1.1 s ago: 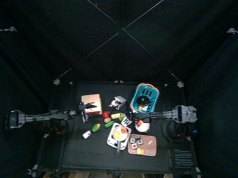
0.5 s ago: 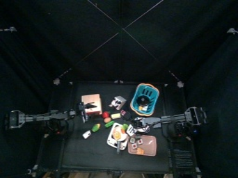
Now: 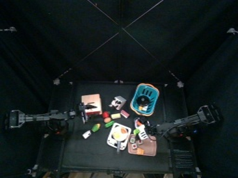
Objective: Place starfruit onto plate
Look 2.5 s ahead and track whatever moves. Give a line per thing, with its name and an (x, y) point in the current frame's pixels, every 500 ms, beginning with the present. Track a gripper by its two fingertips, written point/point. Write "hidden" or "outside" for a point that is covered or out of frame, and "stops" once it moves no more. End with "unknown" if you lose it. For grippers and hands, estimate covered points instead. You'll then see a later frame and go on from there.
green toy starfruit: (137, 132) (145, 137) (145, 141) (147, 140) stops
right gripper: (137, 135)/(139, 129) (144, 140)/(147, 135) (143, 144)/(146, 138) (145, 143)/(148, 137) (145, 143)/(148, 137) (146, 141)/(148, 134)

